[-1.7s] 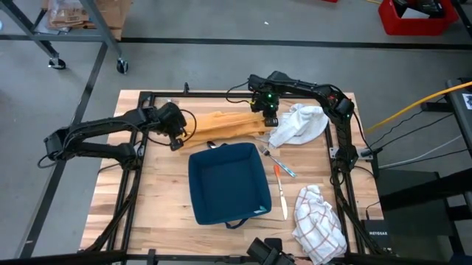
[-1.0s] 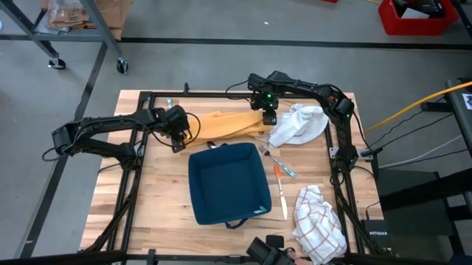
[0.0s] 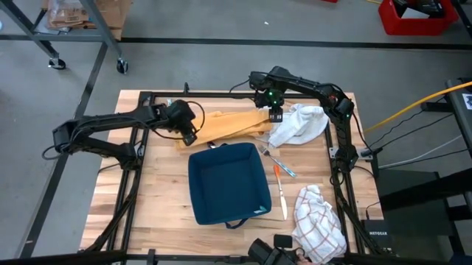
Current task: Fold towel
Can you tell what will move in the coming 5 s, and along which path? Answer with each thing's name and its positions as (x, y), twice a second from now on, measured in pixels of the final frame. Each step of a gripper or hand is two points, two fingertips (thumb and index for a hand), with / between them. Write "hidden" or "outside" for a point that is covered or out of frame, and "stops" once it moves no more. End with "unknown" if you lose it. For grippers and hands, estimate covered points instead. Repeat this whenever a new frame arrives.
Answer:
yellow towel: (221, 127) (220, 127) (206, 133) (202, 135) (202, 135) (201, 135) (199, 135) (199, 136) (200, 136) (199, 138) (196, 140)
fork with blue handle: (168, 117) (168, 117) (157, 119) stops
human hand: (298, 252)/(303, 258) outside outside outside outside outside outside outside (253, 261)/(254, 255) outside outside
robot's left gripper: (191, 126)/(195, 130) (183, 135)/(186, 139) (152, 144)/(154, 146) (154, 155)/(155, 155) (159, 174)/(159, 175) (175, 176)/(176, 177) (176, 139)/(177, 140) (167, 139)/(168, 139) (170, 160)/(171, 161) (186, 166)/(186, 166) (172, 134)/(172, 134)
robot's right gripper: (276, 115)/(277, 109) (269, 125)/(269, 119) (258, 127)/(258, 121) (254, 124)/(253, 118) (259, 126)/(257, 120) (257, 132)/(254, 127) (240, 125)/(238, 119) (239, 128)/(239, 122) (236, 127)/(237, 121) (232, 120)/(234, 114) (236, 129)/(237, 124)

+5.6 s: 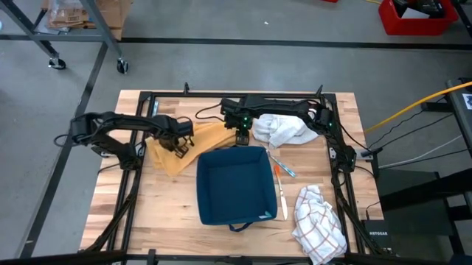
yellow towel: (192, 143) (190, 158) (189, 161) (189, 162) (187, 164) (185, 166) (183, 164) (180, 163) stops
blue fabric bin: (236, 185) (236, 185) (236, 185) (236, 185) (236, 185) (236, 185) (236, 185) (236, 185) (236, 185) (238, 161) (231, 133)
robot's left gripper: (171, 147)/(171, 147) (173, 179)/(173, 179) (184, 165)/(184, 165) (189, 139)/(189, 139) (200, 130)/(200, 130) (196, 130)/(196, 130) (182, 125)/(182, 125) (181, 129)/(181, 129) (182, 139)/(182, 139) (184, 147)/(184, 147) (186, 149)/(186, 149)
robot's right gripper: (240, 136)/(241, 130) (230, 127)/(230, 120) (229, 127)/(229, 120) (234, 137)/(233, 131) (234, 133)/(233, 127) (237, 116)/(237, 109) (237, 120)/(237, 113) (234, 147)/(233, 140) (234, 168)/(232, 161) (237, 147)/(235, 140) (229, 112)/(229, 105)

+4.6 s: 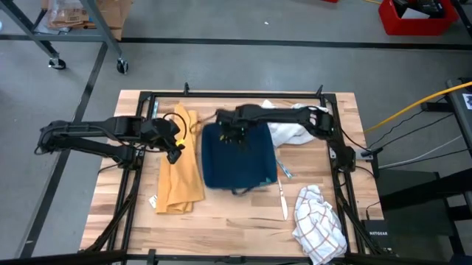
yellow towel: (180, 162) (180, 162) (180, 162) (180, 162) (180, 162) (179, 169) (178, 180) (178, 189) stops
blue fabric bin: (238, 155) (229, 127) (227, 125) stops
robot's left gripper: (184, 147)/(184, 148) (186, 148)/(186, 148) (183, 159)/(183, 159) (167, 172)/(167, 173) (170, 177)/(170, 177) (176, 184)/(176, 184) (174, 215)/(174, 215) (166, 230)/(166, 230) (158, 233)/(155, 239) (163, 228)/(155, 237) (163, 232)/(155, 240)
robot's right gripper: (235, 139)/(234, 132) (227, 106)/(227, 100) (219, 120)/(218, 113) (214, 155)/(211, 148) (213, 163)/(210, 156) (215, 166)/(213, 158) (221, 189)/(218, 181) (208, 220)/(205, 211) (198, 232)/(195, 223) stops

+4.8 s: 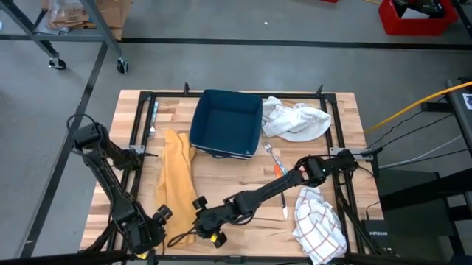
yellow towel: (178, 190) (178, 190) (179, 189) (179, 189) (179, 189) (181, 195) (182, 197) (182, 197) (182, 197) (182, 197) (183, 201)
robot's left gripper: (162, 231)/(154, 238) (165, 232)/(157, 240) (169, 230)/(162, 238) (173, 228)/(167, 236) (170, 230)/(169, 232) (168, 235)/(168, 236) (165, 238)/(163, 243) (168, 244)/(163, 254) (169, 250)/(163, 260) (173, 244)/(170, 253) (169, 251)/(169, 252)
robot's right gripper: (197, 232)/(193, 224) (199, 236)/(195, 229) (198, 236)/(194, 229) (199, 233)/(196, 226) (194, 233)/(194, 232) (187, 246)/(187, 246) (193, 240)/(193, 239) (193, 238)/(193, 238) (193, 238)/(193, 238) (193, 239)/(193, 239) (195, 249)/(195, 249)

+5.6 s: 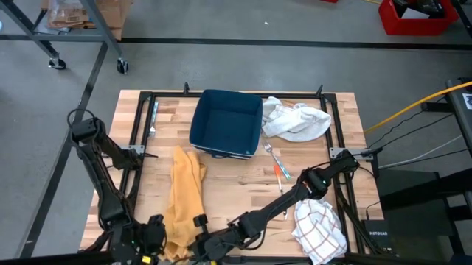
yellow towel: (184, 205) (186, 188) (188, 181) (189, 176) (189, 174) (189, 174) (188, 174) (188, 174) (188, 174) (187, 175) (184, 190)
robot's left gripper: (164, 253)/(164, 253) (167, 214)/(167, 214) (171, 190)/(171, 190) (172, 178)/(172, 178) (177, 163)/(179, 170) (176, 159)/(179, 166) (165, 187)/(165, 195) (167, 199)/(166, 207) (168, 198)/(167, 205) (169, 200)/(168, 207) (165, 219)/(165, 220)
robot's right gripper: (187, 247)/(187, 247) (182, 214)/(182, 214) (191, 194)/(191, 194) (195, 184)/(195, 181) (193, 181)/(194, 173) (185, 178)/(186, 170) (188, 205)/(187, 196) (190, 212)/(189, 204) (191, 213)/(190, 205) (192, 212)/(191, 204) (193, 225)/(192, 224)

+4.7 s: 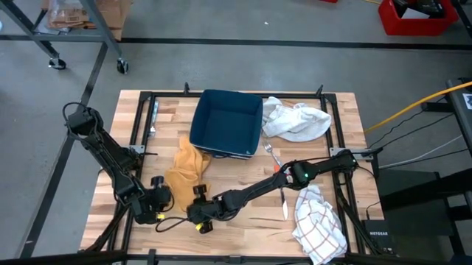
yellow towel: (187, 176) (182, 199) (173, 224) (170, 220) (170, 222) (172, 234) (169, 228) (167, 224) stops
robot's left gripper: (169, 203)/(168, 206) (161, 233)/(161, 233) (155, 252)/(155, 253) (159, 237)/(159, 237) (151, 250)/(151, 250) (157, 252)/(157, 252) (154, 224)/(154, 224) (148, 214)/(149, 216) (145, 217)/(146, 219) (144, 222)/(145, 222) (155, 217)/(155, 218)
robot's right gripper: (191, 210)/(191, 207) (193, 240)/(193, 239) (188, 246)/(188, 245) (181, 225)/(181, 224) (184, 242)/(184, 241) (184, 239)/(184, 238) (181, 218)/(181, 217) (181, 206)/(182, 203) (174, 210)/(175, 205) (171, 214)/(172, 208) (171, 214)/(172, 209)

